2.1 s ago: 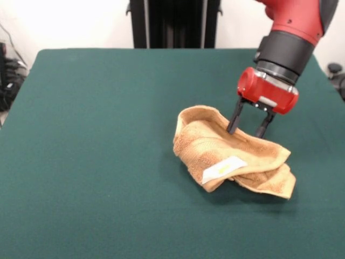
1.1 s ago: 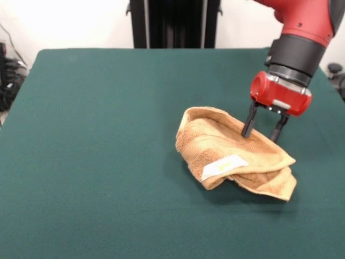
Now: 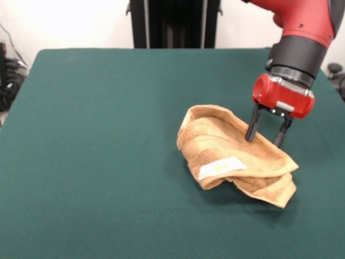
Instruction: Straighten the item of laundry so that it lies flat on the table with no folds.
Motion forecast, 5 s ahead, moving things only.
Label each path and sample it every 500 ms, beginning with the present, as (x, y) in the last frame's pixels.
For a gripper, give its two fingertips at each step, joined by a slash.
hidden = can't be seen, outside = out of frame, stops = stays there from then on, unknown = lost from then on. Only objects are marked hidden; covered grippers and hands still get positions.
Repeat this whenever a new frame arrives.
gripper: (273, 151)/(254, 144) (271, 159)/(252, 152) (276, 161)/(256, 155) (280, 169)/(260, 164) (285, 172)/(265, 168) (294, 174)/(273, 170) (299, 173)/(277, 169) (305, 172)/(283, 168) (303, 173)/(281, 168) (300, 177)/(278, 172) (295, 182)/(273, 177)

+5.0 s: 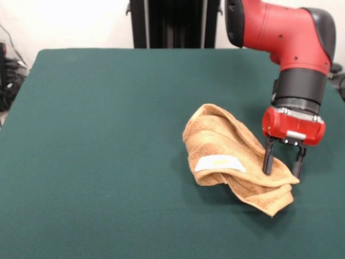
orange towel: (236, 159) (236, 159) (236, 159) (237, 159) (237, 159) (237, 159) (235, 160) (229, 158) (220, 160) (207, 163) (189, 163)
gripper: (295, 182)/(273, 177) (295, 182)/(273, 177) (295, 182)/(273, 177) (287, 181)/(280, 179) (283, 181)/(283, 181) (284, 181)/(283, 180) (282, 179)/(282, 179) (274, 164)/(274, 164) (235, 140)/(235, 140) (190, 110)/(190, 110) (153, 85)/(153, 85)

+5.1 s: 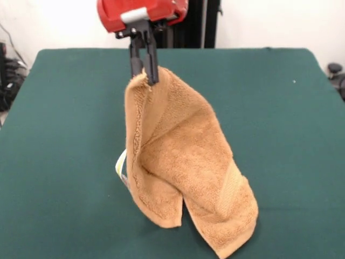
orange towel: (185, 163) (184, 164) (176, 180) (175, 183) (175, 183) (174, 180) (165, 176) (147, 168) (110, 153) (94, 152) (88, 153)
gripper: (145, 79)/(145, 79) (148, 83)/(148, 83) (155, 108)/(155, 108) (166, 115)/(166, 115) (158, 115)/(158, 115) (128, 126)/(128, 126) (95, 134)/(95, 135) (44, 144)/(44, 145) (3, 152)/(3, 153) outside outside

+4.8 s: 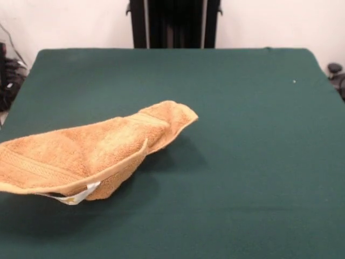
orange towel: (88, 153) (89, 153) (88, 154) (85, 156) (80, 158) (77, 158) (68, 157) (63, 160) (39, 163) (22, 169) (13, 173)

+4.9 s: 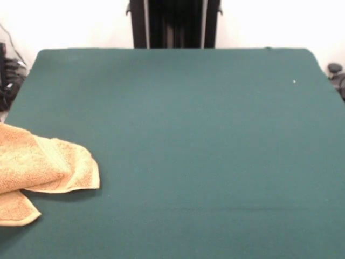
orange towel: (13, 172) (13, 177) (12, 181) (12, 182) (12, 182) (11, 176) (11, 173) stops

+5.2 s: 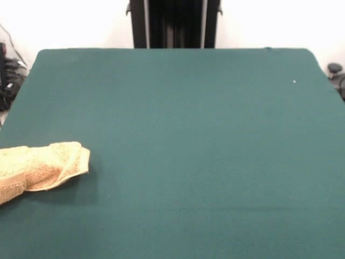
gripper: outside outside (19, 65)/outside (65, 75)/(24, 72) (93, 83)/(55, 81) (104, 106)/(69, 106) (115, 124)/(84, 124) (136, 138)/(110, 139) (131, 145)/(106, 145) (121, 153)/(96, 151) (109, 162)/(84, 159)

